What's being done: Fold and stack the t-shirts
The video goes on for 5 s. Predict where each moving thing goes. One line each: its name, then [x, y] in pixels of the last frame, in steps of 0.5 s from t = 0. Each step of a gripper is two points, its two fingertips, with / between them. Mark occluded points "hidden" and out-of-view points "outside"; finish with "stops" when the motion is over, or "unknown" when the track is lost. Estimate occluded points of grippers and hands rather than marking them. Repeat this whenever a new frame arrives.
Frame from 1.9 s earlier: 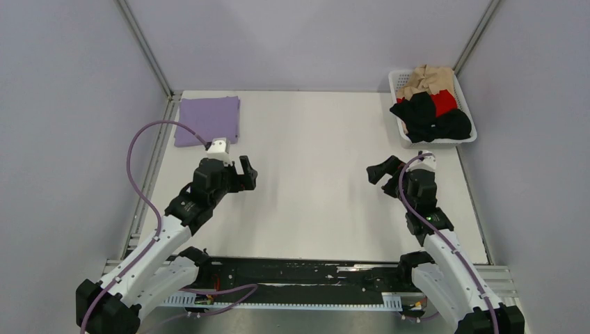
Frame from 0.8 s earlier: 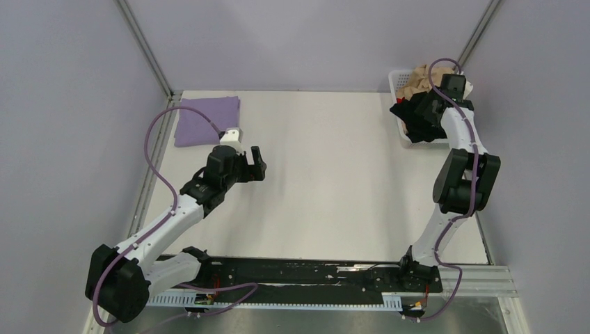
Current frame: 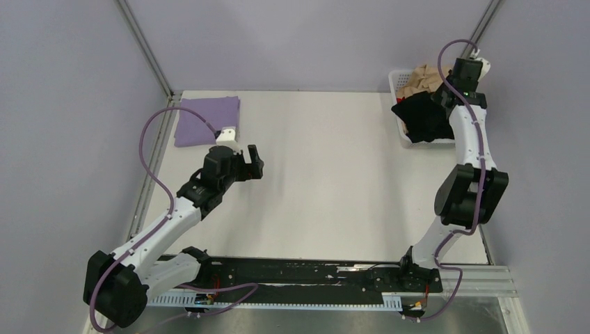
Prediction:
black t-shirt: [431, 114] [410, 103] [349, 111] [298, 172] [283, 198] [283, 199] [283, 199] [284, 199] [280, 197] [275, 182] [299, 144]
robot's left gripper: [237, 163]/[262, 162] [235, 161]/[261, 160] [232, 161]/[257, 159] [214, 170]/[240, 162] [220, 190]/[245, 181] [221, 234]/[246, 223] [241, 235]/[256, 227] [250, 221]/[250, 221] [241, 207]/[241, 207] [230, 174]/[230, 174] [189, 119]/[189, 119]
robot's right gripper: [442, 98]/[442, 98] [453, 38]/[453, 39] [379, 13]/[379, 12] [332, 72]/[333, 72] [338, 176]/[354, 179] [346, 168]/[372, 172] [348, 171]/[374, 176] [343, 177]/[367, 181] [332, 186]/[352, 186] [348, 163]/[349, 163] [378, 104]/[379, 104]

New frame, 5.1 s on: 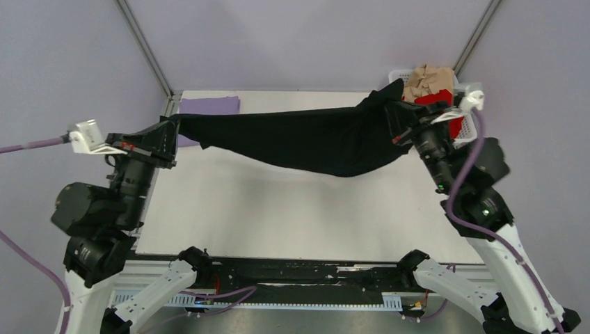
black t-shirt: [304, 137] [286, 193] [293, 188] [290, 185] [290, 185] [291, 184] [295, 177] [304, 162] stops
robot's left gripper: [179, 113]/[179, 113] [132, 104]/[132, 104] [185, 84]/[185, 84] [212, 119]/[230, 112] [211, 120]/[235, 109] [237, 182]/[260, 174] [249, 180]/[270, 173] [260, 157]/[281, 150] [231, 175]/[255, 167] [207, 217]/[227, 203] [214, 217]/[230, 205]
robot's right gripper: [386, 99]/[387, 99] [431, 125]/[432, 123] [385, 86]/[387, 86] [332, 108]/[353, 106] [343, 122]/[368, 128] [333, 180]/[354, 189] [344, 173]/[362, 187] [357, 147]/[376, 161] [370, 148]/[391, 161] [373, 155]/[394, 168] [374, 157]/[396, 170]

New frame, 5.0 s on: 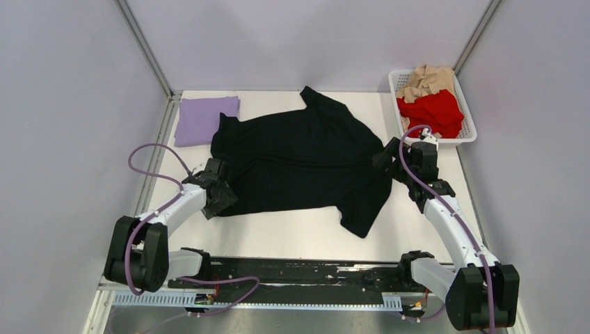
black t-shirt: [304, 162] [304, 162] [304, 162] [304, 162] [304, 162] [304, 162] [304, 162] [304, 148] [312, 118] [312, 149] [320, 196]
robot's left gripper: [215, 214]/[231, 203] [226, 203]/[235, 197] [235, 201]/[235, 201] [233, 192]/[233, 192] [233, 192]/[233, 192] [233, 192]/[233, 192] [233, 193]/[233, 193] [230, 159]/[230, 159] [196, 104]/[196, 104] [142, 97]/[142, 97] [178, 114]/[178, 114]
robot's right gripper: [375, 157]/[397, 170] [377, 158]/[399, 172] [378, 162]/[400, 176] [370, 197]/[392, 211] [359, 222]/[376, 229] [355, 228]/[367, 233] [359, 224]/[360, 224] [391, 148]/[392, 148] [430, 83]/[430, 84] [518, 73]/[519, 73] [483, 75]/[485, 75]

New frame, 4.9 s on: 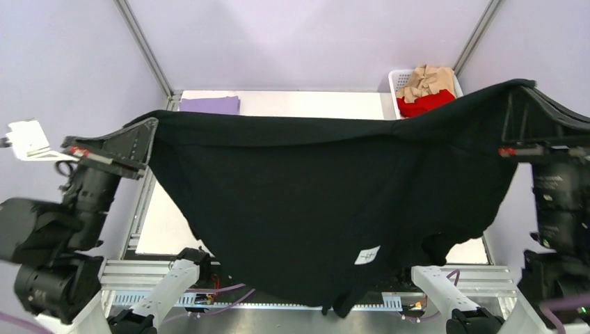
black t-shirt: [323, 195] [304, 203] [306, 203] [305, 195] [305, 195] [305, 195] [304, 194] [298, 192] stops
robot's left gripper: [156, 112]/[156, 112] [220, 133]/[220, 133] [233, 139]/[233, 139] [233, 130]/[241, 124] [232, 132]/[251, 118] [243, 186]/[263, 174] [239, 185]/[258, 172] [227, 182]/[245, 166] [218, 186]/[236, 170] stops
robot's right gripper: [516, 77]/[517, 77] [411, 100]/[412, 100] [383, 123]/[384, 124] [381, 109]/[382, 109] [364, 111]/[387, 120] [375, 169]/[396, 185] [385, 208]/[392, 214] [372, 202]/[373, 203] [368, 199]/[378, 204] [361, 180]/[386, 193] [361, 189]/[381, 206]

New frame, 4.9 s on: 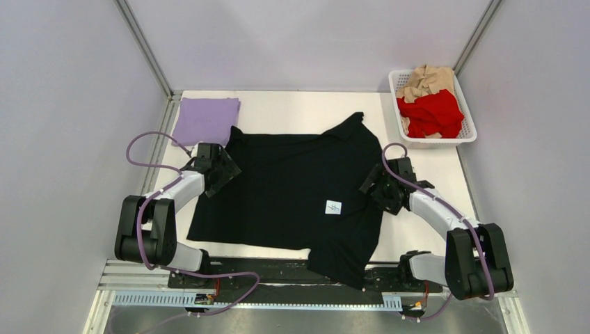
robot's left gripper: [218, 188]/[237, 173] [221, 192]/[240, 176] [222, 195]/[241, 179] [228, 174]/[247, 159] [238, 152]/[255, 138] [243, 133]/[258, 118] [240, 118]/[253, 101] [239, 118]/[257, 104] [241, 154]/[261, 143] [241, 160]/[261, 149] [239, 164]/[259, 153]
robot's right gripper: [359, 190]/[380, 206] [372, 193]/[389, 214] [381, 202]/[398, 224] [368, 179]/[388, 196] [346, 141]/[364, 155] [332, 131]/[348, 143] [326, 125]/[343, 137] [327, 104]/[346, 113] [338, 117]/[357, 125] [342, 134]/[354, 139] [342, 129]/[348, 132]

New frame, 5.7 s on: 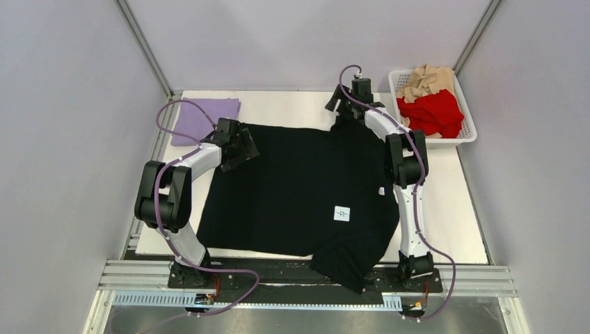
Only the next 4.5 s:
black t-shirt: [303, 193] [303, 193] [304, 191] [308, 182] [314, 172] stops
robot's left gripper: [236, 166]/[257, 155] [237, 161]/[258, 151] [242, 167]/[263, 157] [249, 154]/[269, 143] [251, 147]/[271, 137] [236, 146]/[259, 136] [211, 222]/[234, 207] [216, 227]/[230, 212] [222, 216]/[226, 210] [224, 212]/[224, 212]
robot's right gripper: [328, 107]/[342, 114] [340, 123]/[363, 131] [346, 151]/[369, 159] [357, 132]/[378, 142] [358, 121]/[379, 131] [342, 114]/[367, 119] [339, 156]/[364, 160] [347, 161]/[373, 167] [353, 159]/[379, 166] [349, 174]/[375, 180]

